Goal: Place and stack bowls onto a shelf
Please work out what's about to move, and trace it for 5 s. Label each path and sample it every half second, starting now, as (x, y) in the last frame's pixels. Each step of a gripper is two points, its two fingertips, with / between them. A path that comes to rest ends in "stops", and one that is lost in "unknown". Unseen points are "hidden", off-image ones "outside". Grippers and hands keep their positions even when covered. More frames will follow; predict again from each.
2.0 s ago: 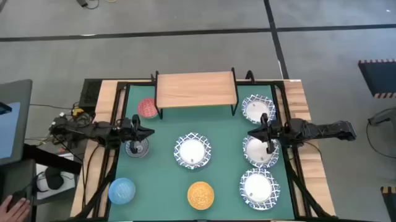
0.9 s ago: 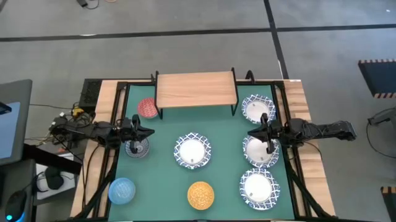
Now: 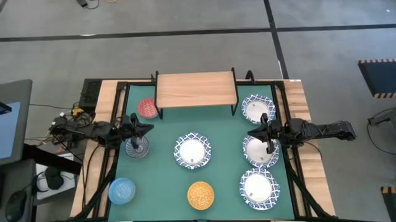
red patterned bowl: (148, 108) (148, 108) (148, 108) (148, 108) (148, 108) (147, 108) (144, 103) (139, 90) (157, 87) (176, 83) (187, 83)
robot's left gripper: (154, 125)/(154, 125) (153, 117)/(153, 117) (155, 108)/(155, 108) (135, 98)/(139, 98) (132, 104)/(138, 104) (138, 110)/(141, 110) (134, 108)/(134, 108) (130, 86)/(130, 86) (148, 73)/(148, 73) (172, 71)/(172, 71) (177, 75)/(178, 76)
robot's right gripper: (248, 134)/(248, 132) (248, 134)/(248, 132) (255, 109)/(255, 109) (252, 106)/(252, 106) (249, 107)/(249, 107) (247, 108)/(248, 109) (244, 104)/(245, 103) (227, 89)/(229, 87) (201, 78)/(207, 70) (188, 80)/(194, 72) (195, 78)/(199, 74)

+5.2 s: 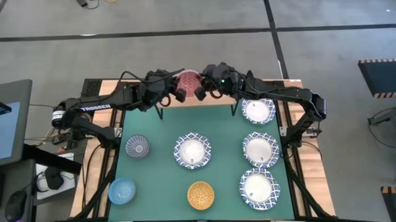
red patterned bowl: (189, 83) (205, 81) (218, 80) (217, 83) stops
gray striped bowl: (137, 146) (137, 146) (137, 146) (137, 146) (137, 146) (137, 146) (139, 144) (153, 131) (169, 107) (186, 96) (196, 94)
robot's left gripper: (179, 78)/(180, 78) (181, 81)/(188, 86) (187, 89)/(193, 96) (184, 101)/(190, 107) (157, 108)/(164, 114) (150, 140)/(154, 148) (147, 152)/(148, 155) (157, 143)/(157, 143) (169, 114)/(168, 114) (183, 97)/(183, 97) (190, 96)/(189, 96)
robot's right gripper: (199, 76)/(201, 75) (213, 72)/(214, 71) (225, 77)/(226, 76) (223, 82)/(226, 80) (218, 79)/(226, 76) (215, 81)/(222, 76) (213, 84)/(220, 79) (209, 85)/(214, 79) (203, 88)/(207, 83) (201, 88)/(206, 78) (206, 93)/(210, 84)

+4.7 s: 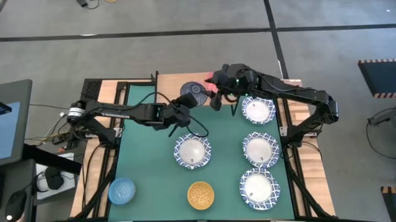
gray striped bowl: (194, 94) (197, 94) (206, 89) (218, 80) (219, 79) (216, 81) (215, 82) (213, 83) stops
blue bowl: (122, 191) (122, 191) (122, 191) (122, 191) (122, 191) (122, 191) (122, 191) (122, 191) (122, 191) (124, 190) (132, 187)
robot's left gripper: (187, 96)/(187, 97) (190, 97)/(190, 97) (199, 96)/(198, 99) (184, 85)/(187, 92) (184, 84)/(187, 90) (183, 85)/(186, 90) (174, 85)/(177, 90) (156, 102)/(160, 106) (143, 130)/(147, 134) (136, 170)/(138, 174) (126, 175)/(127, 181)
robot's right gripper: (201, 91)/(205, 81) (206, 92)/(210, 85) (211, 82)/(212, 82) (227, 75)/(228, 75) (227, 75)/(228, 75) (223, 78)/(226, 77) (222, 80)/(229, 78) (219, 74)/(225, 71) (225, 70)/(231, 66) (215, 85)/(220, 80) (215, 85)/(220, 79)

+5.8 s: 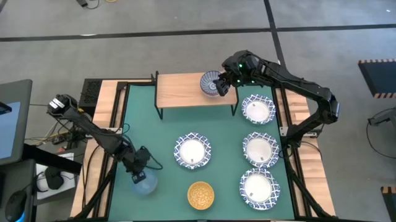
blue bowl: (145, 181) (168, 140) (181, 93) (189, 78) (196, 70) (196, 72) (199, 77) (200, 80) (198, 80) (196, 78) (197, 76)
robot's left gripper: (142, 173)/(142, 173) (166, 131)/(166, 132) (175, 86)/(175, 86) (174, 68)/(174, 69) (183, 63)/(184, 63) (183, 63)/(183, 63) (187, 67)/(187, 68) (188, 72)/(188, 72) (184, 72)/(185, 72) (180, 68)/(180, 68) (185, 71)/(185, 71)
robot's right gripper: (213, 81)/(218, 76) (208, 85)/(211, 78) (202, 90)/(204, 81) (199, 79)/(204, 68) (198, 75)/(204, 66) (208, 67)/(215, 58) (211, 68)/(217, 59) (213, 65)/(215, 62) (213, 64)/(214, 63) (206, 73)/(211, 65) (205, 76)/(211, 67)

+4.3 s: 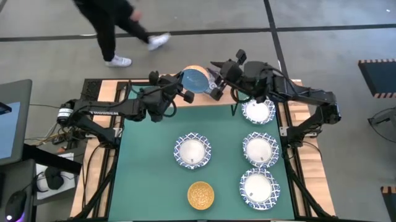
blue bowl: (196, 79) (196, 76) (197, 77) (203, 77) (209, 76) (214, 78) (215, 82) stops
robot's left gripper: (181, 70)/(182, 71) (183, 69)/(183, 69) (184, 72)/(185, 72) (189, 76)/(191, 78) (193, 81)/(196, 83) (191, 81)/(194, 83) (191, 88)/(193, 89) (190, 92)/(192, 93) (187, 91)/(190, 92) (190, 69)/(191, 70) (203, 72)/(203, 72)
robot's right gripper: (208, 68)/(212, 62) (202, 77)/(208, 68) (206, 74)/(210, 68) (210, 73)/(212, 69) (215, 68)/(216, 67) (225, 71)/(226, 71) (221, 80)/(222, 79) (218, 75)/(224, 73) (216, 76)/(221, 72) (227, 77)/(232, 74) (226, 83)/(229, 81)

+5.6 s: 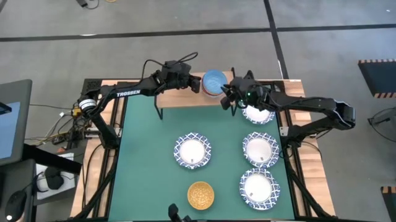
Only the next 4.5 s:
robot's left gripper: (201, 78)/(201, 78) (203, 83)/(203, 83) (199, 76)/(199, 76) (201, 72)/(201, 72) (205, 76)/(205, 76) (203, 79)/(203, 79) (202, 80)/(202, 80) (192, 87)/(192, 87) (187, 118)/(188, 120) (182, 135)/(183, 139)
robot's right gripper: (221, 87)/(223, 85) (222, 80)/(225, 78) (227, 78)/(229, 76) (226, 78)/(229, 76) (226, 79)/(228, 77) (226, 79)/(228, 77) (220, 86)/(222, 83) (222, 82)/(224, 80) (223, 79)/(227, 75) (222, 85)/(226, 81)

